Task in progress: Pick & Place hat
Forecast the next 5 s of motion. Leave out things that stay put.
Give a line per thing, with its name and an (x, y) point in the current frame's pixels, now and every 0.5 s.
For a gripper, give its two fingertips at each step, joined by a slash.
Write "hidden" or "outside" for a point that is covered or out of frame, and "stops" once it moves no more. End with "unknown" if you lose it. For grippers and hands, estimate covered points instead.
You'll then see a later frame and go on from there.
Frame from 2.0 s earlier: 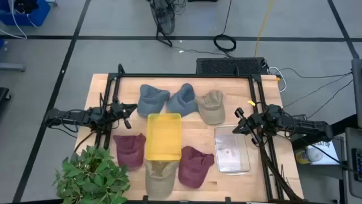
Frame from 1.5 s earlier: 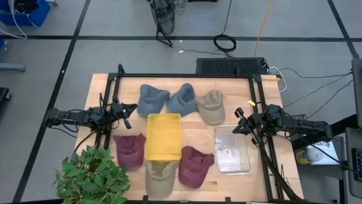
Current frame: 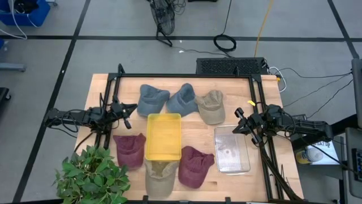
robot's left gripper: (138, 104)/(139, 106) (138, 104)/(139, 106) (138, 104)/(139, 106) (138, 104)/(139, 106) (138, 104)/(139, 106) (138, 104)/(139, 106) (138, 104)/(139, 106) (137, 102)/(138, 104) (132, 97)/(133, 98) (130, 95)/(131, 96) (130, 95)/(131, 96)
robot's right gripper: (231, 133)/(231, 133) (231, 133)/(231, 133) (231, 133)/(231, 133) (231, 133)/(231, 133) (231, 133)/(231, 133) (231, 133)/(231, 133) (231, 133)/(231, 133) (231, 131)/(231, 131) (227, 112)/(227, 112) (215, 90)/(215, 90) (212, 102)/(212, 99)

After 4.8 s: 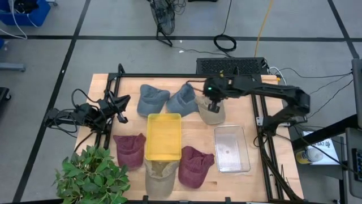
tan cap: (210, 107) (210, 107) (210, 107) (210, 107) (210, 106) (208, 101) (207, 98) (208, 100) (217, 119) (226, 139) (229, 144)
robot's right gripper: (210, 96)/(210, 96) (209, 107)/(209, 99) (207, 109)/(207, 100) (208, 110)/(209, 101) (207, 108)/(207, 103) (205, 101)/(205, 101) (203, 98)/(203, 98) (208, 98)/(208, 98) (223, 127)/(223, 127) (228, 142)/(228, 142) (228, 144)/(228, 144)

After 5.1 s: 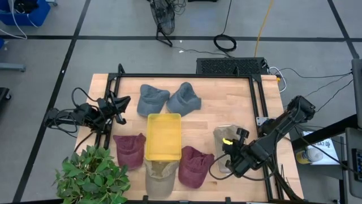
robot's left gripper: (130, 96)/(131, 98) (131, 96)/(131, 98) (131, 97)/(131, 98) (131, 97)/(131, 98) (131, 97)/(132, 98) (131, 97)/(132, 98) (131, 96)/(132, 98) (131, 95)/(132, 97) (151, 90)/(152, 91) (176, 130)/(176, 131) (170, 158)/(169, 162)
robot's right gripper: (228, 144)/(228, 144) (232, 147)/(232, 147) (233, 152)/(234, 147) (231, 145)/(233, 137) (235, 135)/(235, 134) (232, 136)/(232, 136) (232, 131)/(232, 131) stops

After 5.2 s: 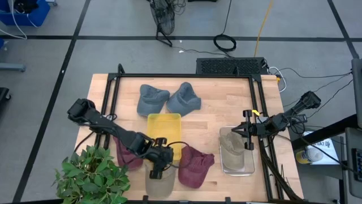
tan cap: (161, 178) (161, 178) (161, 178) (161, 176) (170, 170) (182, 163) (207, 154) (229, 145) (233, 144) (231, 146) (226, 135)
robot's left gripper: (169, 160)/(167, 168) (163, 173)/(161, 184) (163, 173)/(161, 184) (163, 176)/(162, 180) (166, 182)/(165, 182) (179, 168)/(179, 168) (199, 150)/(199, 150) (219, 144)/(219, 144) (228, 145)/(228, 145) (224, 145)/(224, 145) (224, 138)/(224, 139)
robot's right gripper: (231, 130)/(231, 130) (231, 130)/(231, 130) (231, 130)/(231, 130) (231, 130)/(231, 130) (231, 130)/(231, 130) (231, 130)/(231, 130) (234, 124)/(234, 124) (242, 120)/(242, 120) (246, 107)/(246, 107) stops

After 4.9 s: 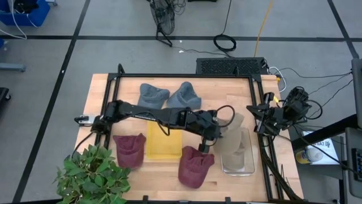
tan cap: (227, 135) (222, 136) (205, 130) (198, 127) (200, 131) stops
robot's left gripper: (223, 136)/(223, 137) (218, 136)/(218, 136) (204, 131)/(204, 131) (198, 128)/(198, 129) (203, 125)/(201, 131) (173, 87)/(173, 92) (143, 97)/(143, 97) (147, 108)/(147, 108) (148, 112)/(148, 114) stops
robot's right gripper: (247, 106)/(247, 106) (240, 112)/(240, 112) (230, 124)/(230, 124) (224, 118)/(224, 118) (223, 120)/(223, 120) (223, 121)/(223, 121) (222, 117)/(222, 117) (210, 104)/(210, 104) (201, 118)/(201, 115) (198, 134)/(199, 124) (198, 133)/(199, 124)

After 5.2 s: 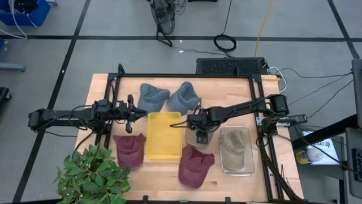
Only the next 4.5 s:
tan cap: (233, 151) (233, 151) (233, 151) (233, 151) (234, 151) (236, 152) (238, 153) (239, 154) stops
tan cap: (200, 130) (198, 124) (211, 124) (229, 137) (234, 145) (233, 146) (233, 147) (235, 148) (238, 149) (238, 149)
robot's right gripper: (199, 132)/(199, 125) (197, 124)/(197, 124) (210, 120)/(210, 120) (234, 138)/(234, 138) (236, 146)/(236, 146) (238, 150)/(238, 150) (237, 151)/(237, 151) (240, 153)/(240, 152) (241, 154)/(241, 150) (237, 165)/(237, 165)

